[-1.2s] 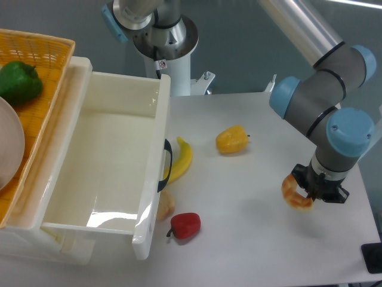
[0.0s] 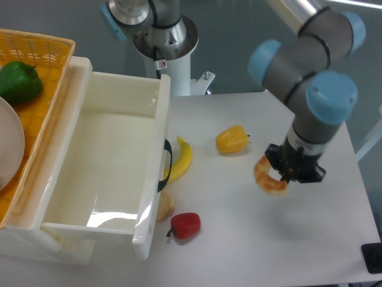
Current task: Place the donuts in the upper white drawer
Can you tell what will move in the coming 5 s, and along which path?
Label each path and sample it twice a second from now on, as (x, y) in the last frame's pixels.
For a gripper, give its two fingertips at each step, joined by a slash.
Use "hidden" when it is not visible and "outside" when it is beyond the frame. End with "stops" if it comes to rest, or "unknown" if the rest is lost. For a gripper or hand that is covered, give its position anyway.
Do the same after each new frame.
glazed donut: (271, 175) (222, 160) (177, 135) (160, 152) (144, 168) (122, 180) (111, 183) stops
gripper: (289, 182)/(289, 182) (238, 164)/(238, 164) (194, 136)/(194, 136) (157, 141)/(157, 141) (143, 157)/(115, 147) (141, 162)/(105, 149) (142, 163)/(105, 152) (185, 160)/(144, 153) (257, 154)/(214, 148) (310, 161)/(272, 149) (339, 174)/(307, 156)

